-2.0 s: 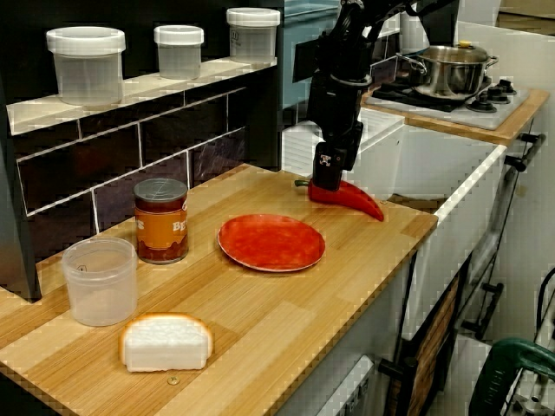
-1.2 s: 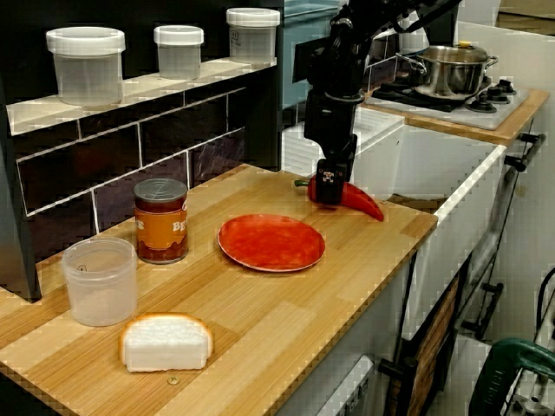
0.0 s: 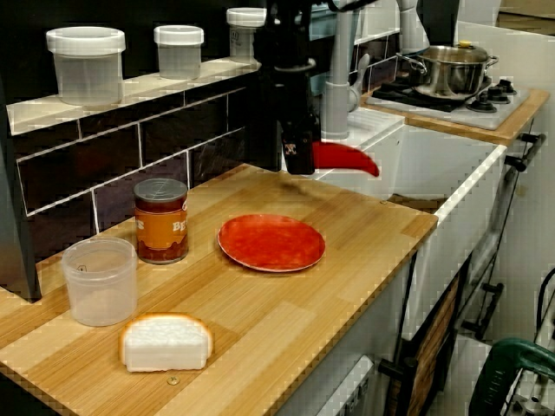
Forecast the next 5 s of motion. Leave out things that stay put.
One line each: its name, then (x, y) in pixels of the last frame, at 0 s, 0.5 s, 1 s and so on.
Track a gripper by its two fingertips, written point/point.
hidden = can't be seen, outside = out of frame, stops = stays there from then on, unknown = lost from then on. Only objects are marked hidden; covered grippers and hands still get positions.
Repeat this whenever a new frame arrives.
red chili pepper: (331, 158) (329, 129) (313, 164) (297, 199) (281, 234) stops
black robot gripper: (300, 172)/(308, 158) (296, 146)/(304, 129) (277, 177)/(287, 159) (258, 207)/(270, 190) (239, 238)/(252, 220) (232, 231)/(245, 207) (223, 232)/(237, 203) (209, 246)/(228, 212) (195, 259)/(219, 222) (176, 277)/(204, 236) (154, 298)/(185, 255)

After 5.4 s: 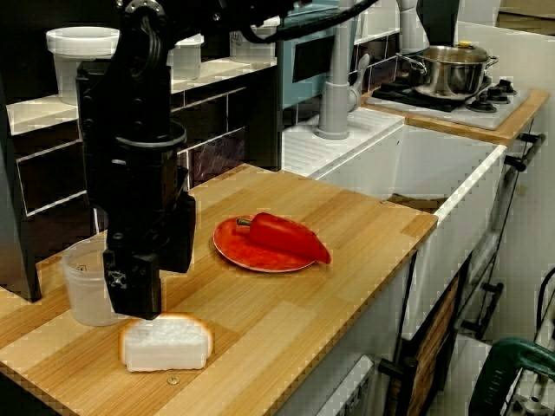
white bread slice: (166, 342) (166, 342) (166, 342) (166, 342) (166, 342) (174, 333) (211, 289) (248, 246) (280, 207) (304, 176) (328, 144)
black robot gripper: (136, 315)/(170, 270) (128, 341)/(163, 293) (124, 360)/(157, 312) (127, 367)/(153, 324) (129, 373)/(149, 336) (138, 369)/(153, 337) (176, 319)/(190, 292) (214, 269)/(226, 247) (247, 225)/(258, 207) (271, 190)/(284, 175) (296, 154)/(310, 143)

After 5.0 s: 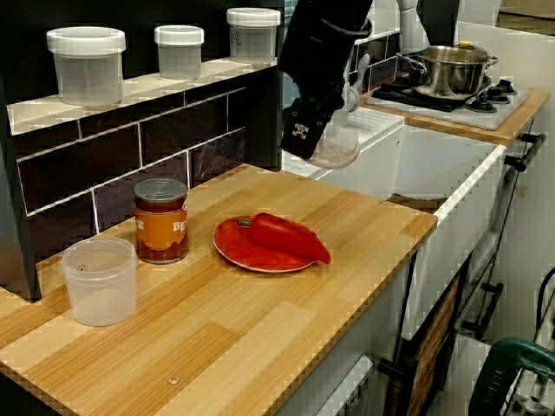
white bread slice: (328, 144) (343, 154) (358, 164) (354, 171) (338, 175) (320, 177) (296, 169) (280, 169) (269, 175) (263, 177) (271, 163)
black robot gripper: (296, 154)/(310, 143) (313, 162)/(327, 151) (330, 170)/(344, 160) (327, 177)/(341, 166) (311, 182)/(325, 170) (293, 185)/(308, 173) (268, 177)/(284, 166) (251, 176)/(267, 166) (239, 181)/(256, 170) (231, 183)/(248, 172) (240, 170)/(256, 159)

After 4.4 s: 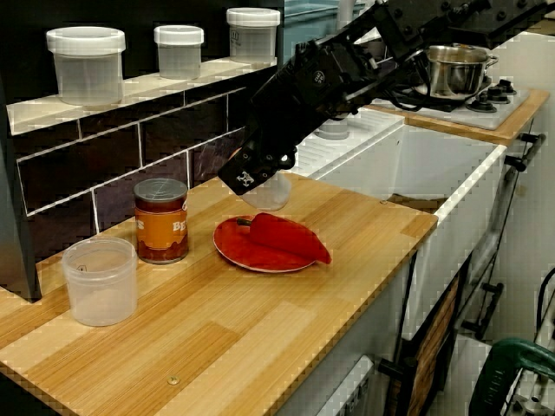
white bread slice: (261, 180) (270, 166) (276, 145) (280, 116) (284, 87) (287, 59) (290, 32) (288, 19) (283, 16) (276, 16) (267, 31)
black robot gripper: (229, 185)/(246, 174) (238, 172)/(254, 161) (245, 153)/(261, 142) (249, 123)/(264, 113) (253, 94)/(268, 84) (255, 67)/(270, 58) (258, 41)/(272, 31) (256, 30)/(270, 20) (251, 30)/(264, 18) (246, 34)/(257, 20) (234, 50)/(246, 36)

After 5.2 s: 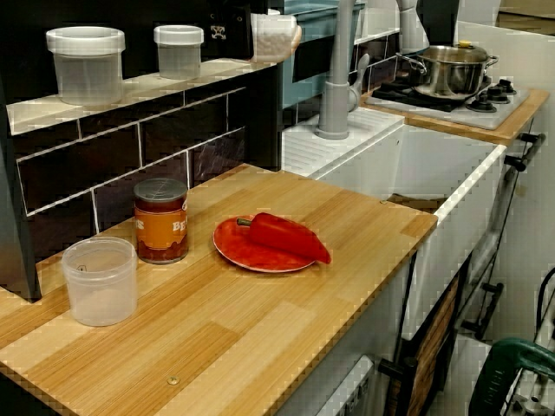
white bread slice: (263, 37) (276, 47) (292, 76) (307, 107) (310, 133) (314, 159) (314, 181) (308, 195) (303, 209) (294, 220) (285, 227)
black robot gripper: (230, 57)/(242, 42) (242, 63)/(254, 47) (258, 88)/(271, 74) (272, 116)/(287, 104) (276, 140)/(291, 127) (280, 163)/(296, 151) (281, 183)/(296, 171) (276, 197)/(292, 184) (272, 210)/(287, 197) (263, 220)/(279, 207) (255, 223)/(273, 209)

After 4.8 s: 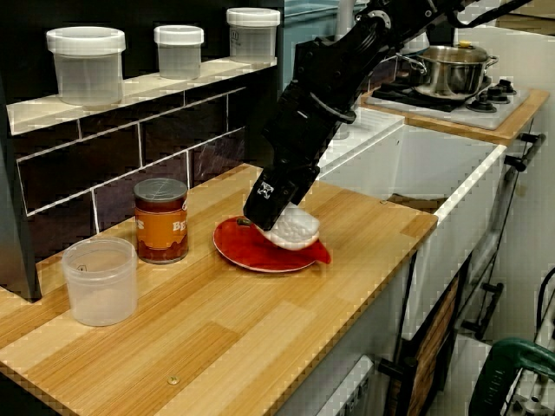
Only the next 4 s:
white bread slice: (288, 224) (280, 231) (272, 238) (265, 244) stops
black robot gripper: (257, 224)/(273, 211) (253, 222)/(273, 207) (250, 221)/(273, 204) (245, 216)/(271, 197) (235, 199)/(263, 180) (222, 195)/(250, 175) (207, 201)/(234, 179) (192, 206)/(218, 184) (183, 209)/(208, 186)

